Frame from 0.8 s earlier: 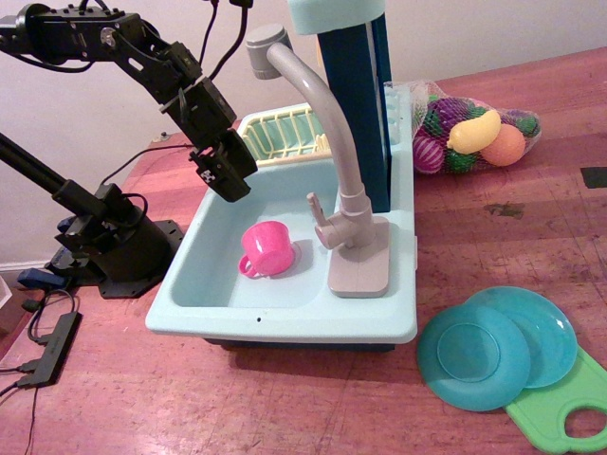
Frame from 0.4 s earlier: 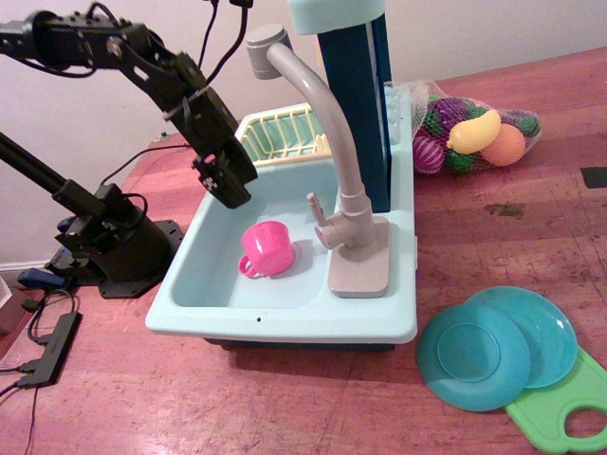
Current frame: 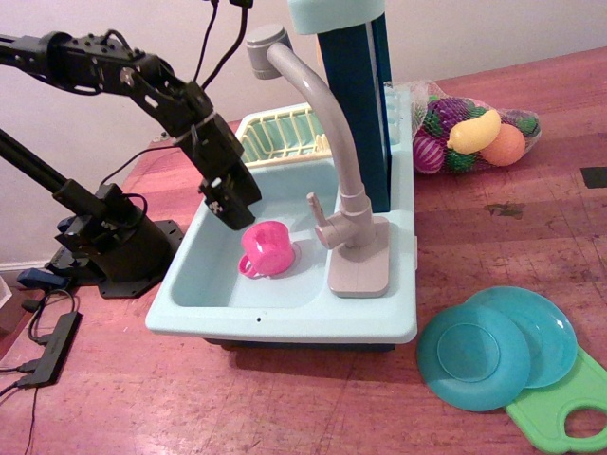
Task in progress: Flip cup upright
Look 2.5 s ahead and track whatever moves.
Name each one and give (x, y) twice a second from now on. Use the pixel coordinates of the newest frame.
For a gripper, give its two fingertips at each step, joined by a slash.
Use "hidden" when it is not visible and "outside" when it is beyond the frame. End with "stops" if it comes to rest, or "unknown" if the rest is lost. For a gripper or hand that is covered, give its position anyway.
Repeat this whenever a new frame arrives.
black robot gripper: (246, 226)/(255, 200) (252, 263)/(261, 233) (265, 265)/(267, 236) (258, 267)/(263, 237) (252, 260)/(264, 230) (246, 254)/(265, 223)

